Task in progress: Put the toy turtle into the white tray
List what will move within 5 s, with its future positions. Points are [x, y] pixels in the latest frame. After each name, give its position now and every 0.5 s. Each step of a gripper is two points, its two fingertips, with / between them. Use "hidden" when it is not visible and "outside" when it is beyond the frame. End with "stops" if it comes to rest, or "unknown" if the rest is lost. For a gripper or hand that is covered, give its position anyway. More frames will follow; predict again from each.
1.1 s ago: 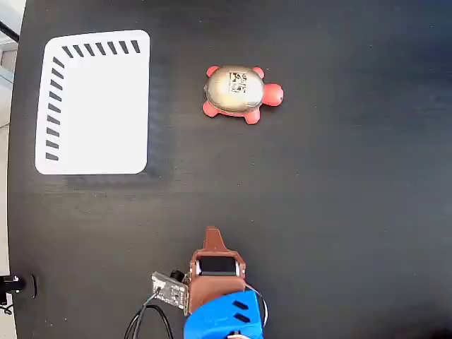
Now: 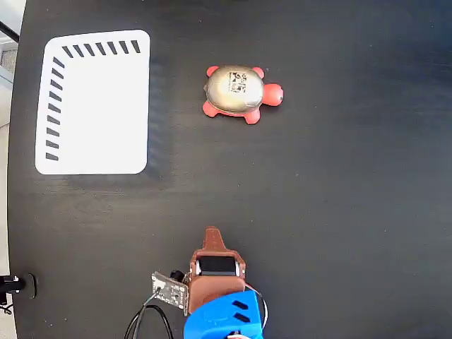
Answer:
toy turtle: [240, 93] [240, 93] [240, 93] [240, 93] [240, 93] [240, 93] [240, 93] [240, 93] [238, 92] [236, 91] [226, 87]
brown robot gripper: [212, 227]/[212, 233] [203, 228]/[204, 234] [202, 202]/[203, 210] [216, 150]/[216, 161] [227, 103]/[226, 130] [240, 58]/[237, 116] [244, 51]/[239, 115] [246, 53]/[240, 118] [242, 58]/[238, 118] [239, 64]/[235, 117] [226, 64]/[224, 113]

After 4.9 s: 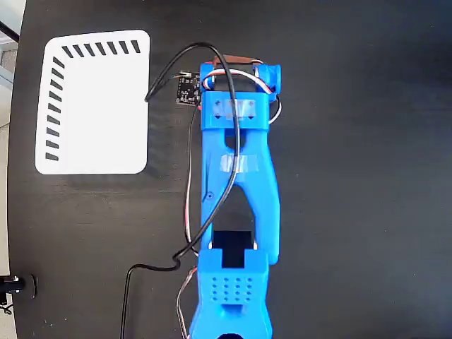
toy turtle: [234, 90] [203, 78] [159, 83] [110, 98] [92, 99] [89, 94] stops
brown robot gripper: [236, 68]/[233, 117] [199, 53]/[200, 104] [151, 58]/[157, 109] [99, 73]/[109, 123] [83, 75]/[95, 125] [77, 65]/[97, 129] [83, 102]/[97, 130] [46, 99]/[54, 115] [141, 129]/[145, 140] [174, 162]/[176, 171] [194, 196]/[196, 203]

